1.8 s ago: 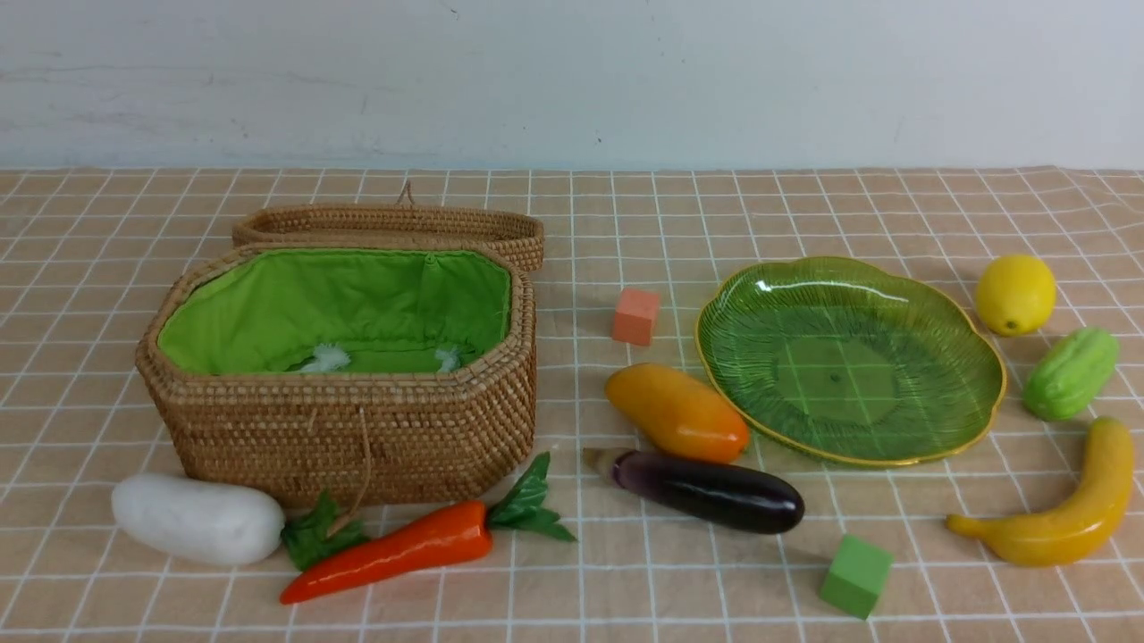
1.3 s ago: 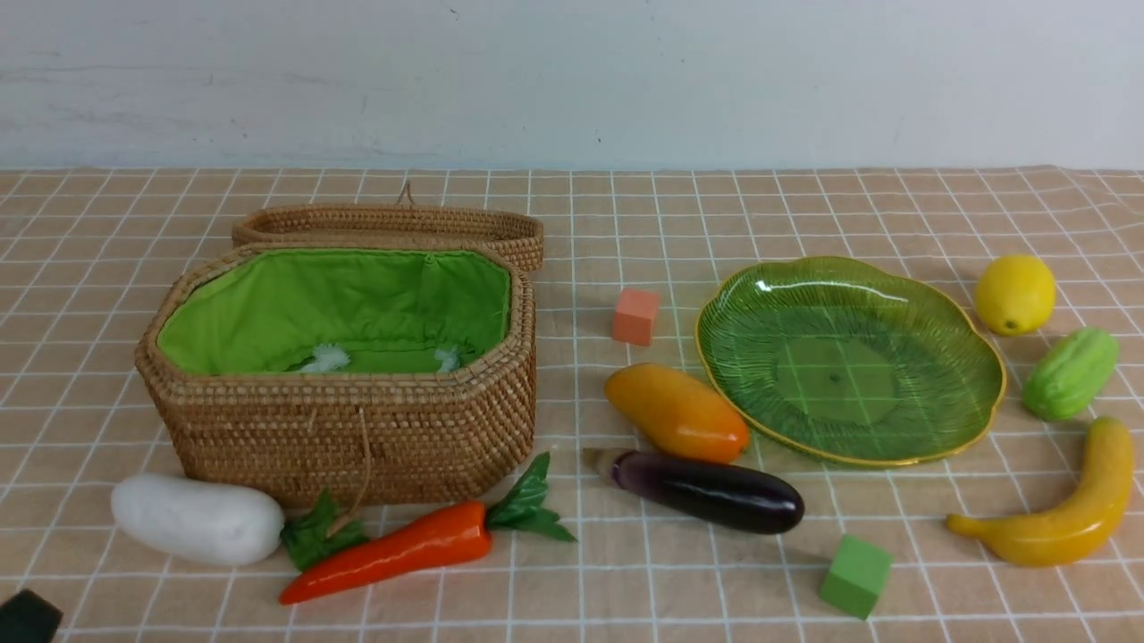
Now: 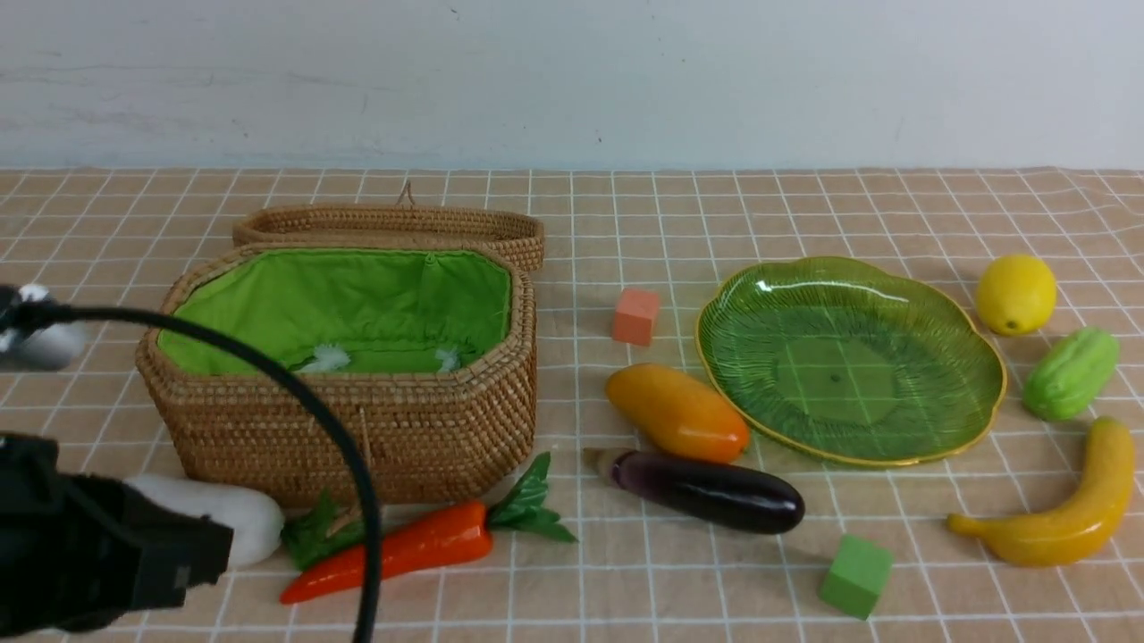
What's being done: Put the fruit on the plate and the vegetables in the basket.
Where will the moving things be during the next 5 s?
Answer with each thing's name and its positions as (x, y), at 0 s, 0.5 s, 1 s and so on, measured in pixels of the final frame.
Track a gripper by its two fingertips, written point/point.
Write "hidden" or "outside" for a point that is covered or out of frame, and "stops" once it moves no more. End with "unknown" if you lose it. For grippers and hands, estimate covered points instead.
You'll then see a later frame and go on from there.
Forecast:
white radish with green leaves: (218, 523) (218, 523) (218, 523) (219, 523) (220, 523) (210, 563) (213, 565) (200, 512) (182, 448) (300, 218) (357, 350)
robot's left gripper: (215, 561)/(215, 561) (237, 558)/(237, 558) (92, 529)/(92, 529) (133, 506)/(145, 566) (156, 478)/(149, 574) (150, 530)/(136, 621) (172, 526)/(170, 615) (173, 575)/outside (116, 448)/(135, 540) (239, 224)/(285, 295) (233, 204)/(301, 280)

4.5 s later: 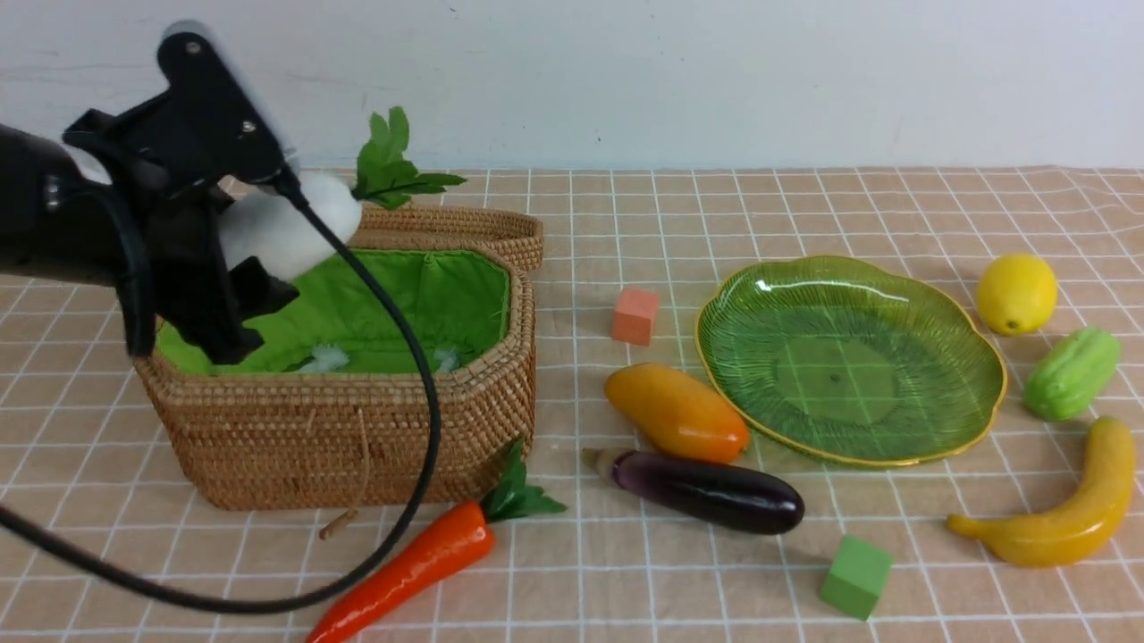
white radish with green leaves: (300, 218) (357, 350) (357, 379) hidden hidden hidden (357, 379) (357, 379) hidden (357, 379) (357, 379)
orange carrot with green leaves: (438, 548) (438, 548) (438, 548) (453, 497) (467, 445) (463, 392) (379, 335) (365, 338) stops
purple eggplant: (703, 489) (703, 489) (703, 489) (703, 489) (703, 489) (703, 489) (703, 489) (703, 489) (703, 489) (703, 489) (663, 427)
robot's left gripper: (239, 224)/(285, 295) (233, 204)/(301, 280) (317, 481)/(327, 488) (348, 571)/(396, 617) (368, 594)/(391, 621) (330, 353)/(343, 397) (252, 253)/(278, 327) (336, 297)/(374, 337) (682, 472)/(689, 493) (777, 484)/(775, 562) (777, 475)/(780, 530)

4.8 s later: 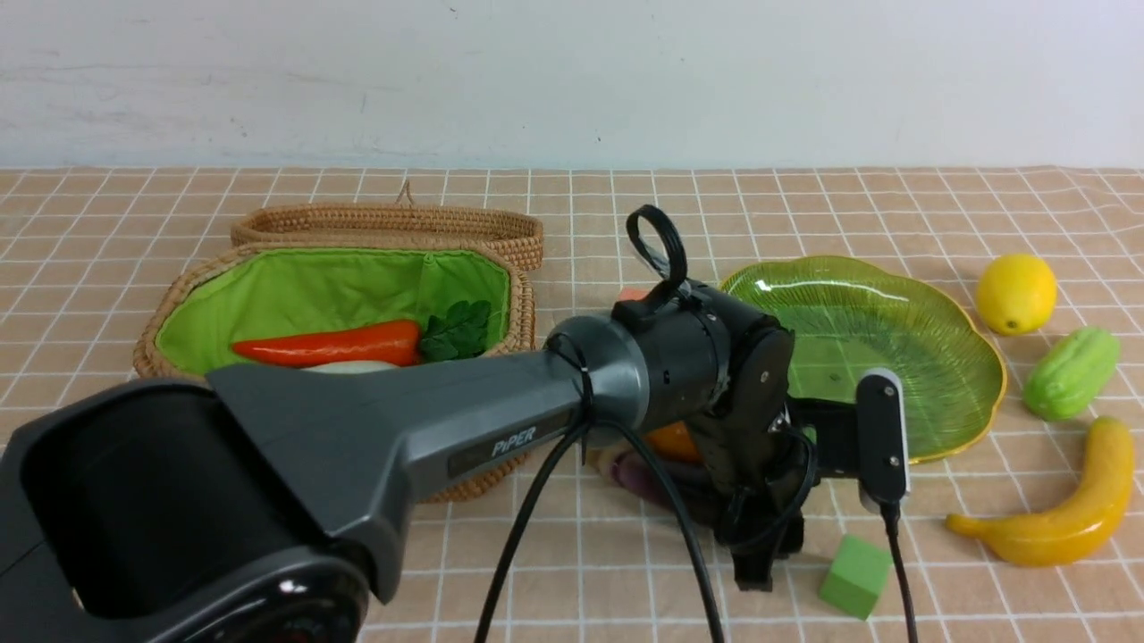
purple eggplant: (703, 489) (604, 332) hidden hidden hidden hidden hidden hidden hidden hidden hidden
orange mango: (677, 413) (677, 416) (677, 416) (677, 416) (677, 416) (681, 405) (665, 438) (667, 443) (754, 320) (825, 256) (817, 328)
robot's left gripper: (777, 496)/(776, 549) (696, 316)/(707, 382) (371, 262)/(389, 322) (476, 294)/(497, 339) (667, 364)/(669, 422) (685, 377)/(676, 447) (660, 404)/(655, 468) (637, 442)/(641, 524) (688, 332)/(722, 389) (779, 304)/(832, 339) (786, 305)/(844, 348)

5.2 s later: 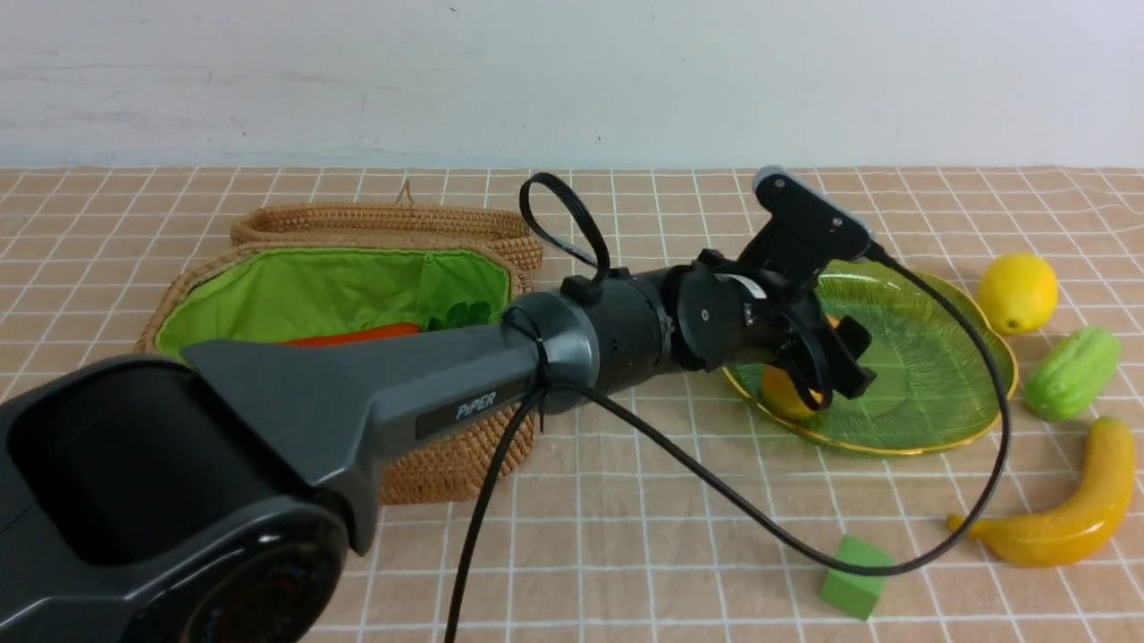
orange mango: (804, 370) (873, 382) (833, 389) (839, 372) (839, 375) (839, 374) (833, 362) (833, 353) (835, 353) (838, 354) (844, 357)
yellow banana: (1072, 513) (1072, 513) (1072, 513) (1064, 497) (1021, 416) (976, 355) (924, 372) (913, 375) stops
green gourd: (1071, 373) (1071, 373) (1071, 373) (1071, 373) (1071, 373) (1071, 373) (1071, 373) (1071, 373) (1101, 345) (956, 300) (445, 236)
robot's left gripper: (802, 295)/(861, 340) (807, 257)/(844, 277) (508, 250)/(508, 250) (283, 529)/(283, 529) (268, 515)/(268, 515) (271, 504)/(271, 504) (273, 506)/(273, 506) (273, 507)/(273, 507) (283, 517)/(283, 517) (280, 509)/(280, 509) (131, 377)/(131, 377)
robot's right gripper: outside outside (1142, 463)/outside (1071, 479)/(1139, 513) (1086, 488)/(1136, 507) (960, 341)/(1002, 354) (931, 340)/(993, 356) (1079, 335)/outside (1047, 382)/(1105, 404) (921, 198)/(978, 214) (323, 207)/(373, 167)

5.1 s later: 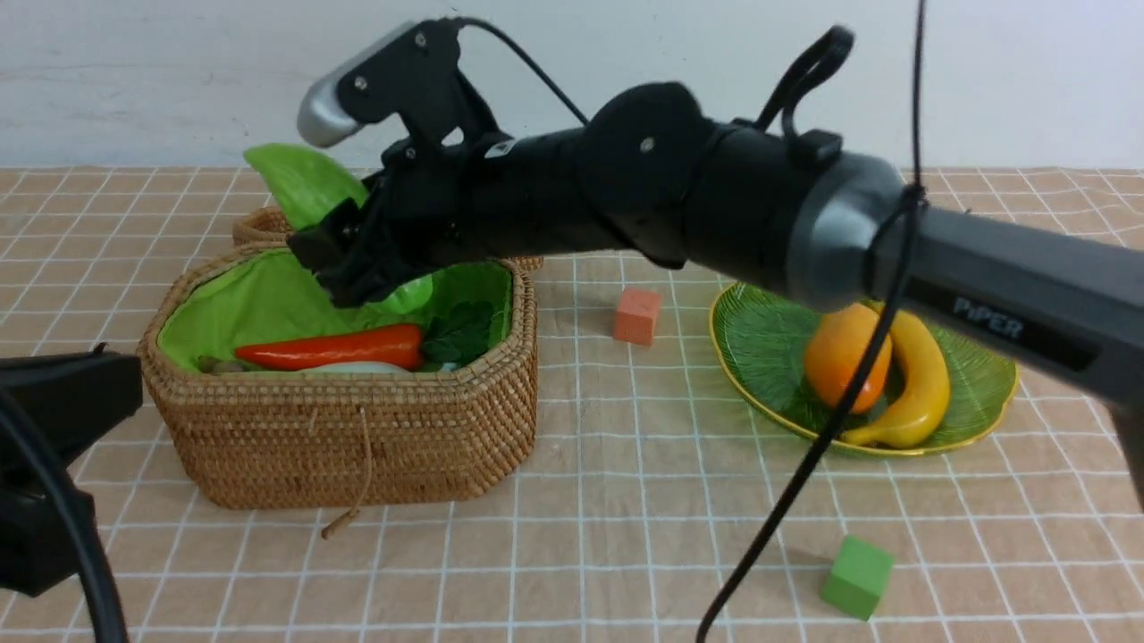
green gourd: (343, 223) (408, 334) stops
yellow lemon: hidden (1015, 295) (1015, 295) (998, 292) (910, 277) (822, 262) (795, 280) (784, 306) (772, 332) stops
robot's left gripper: (129, 375)/(130, 376) (128, 374)/(131, 375) (134, 380)/(138, 381) (138, 384)/(142, 385) (137, 384)/(143, 386) (140, 378)/(147, 380) (140, 377)/(148, 380) (23, 367)/(25, 368) outside (23, 637)/(23, 637) (21, 639)/(23, 640)
robot's right gripper: (312, 233)/(363, 191) (539, 130)/(596, 105) (1064, 213)/(1109, 221) (977, 271)/(1051, 290) (977, 290)/(1043, 306) (767, 229)/(828, 238) (748, 278)/(822, 284) (956, 72)/(964, 72) outside outside outside

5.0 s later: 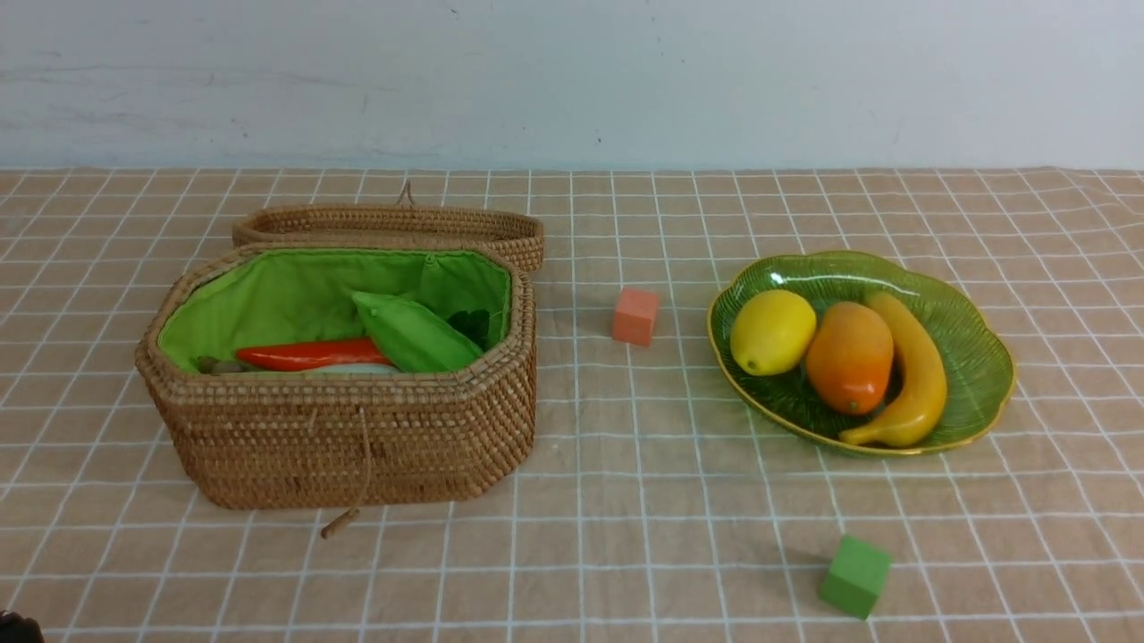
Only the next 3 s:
robot's left gripper: (21, 639)/(23, 640) (19, 639)/(23, 641) (18, 638)/(24, 641) outside outside stops

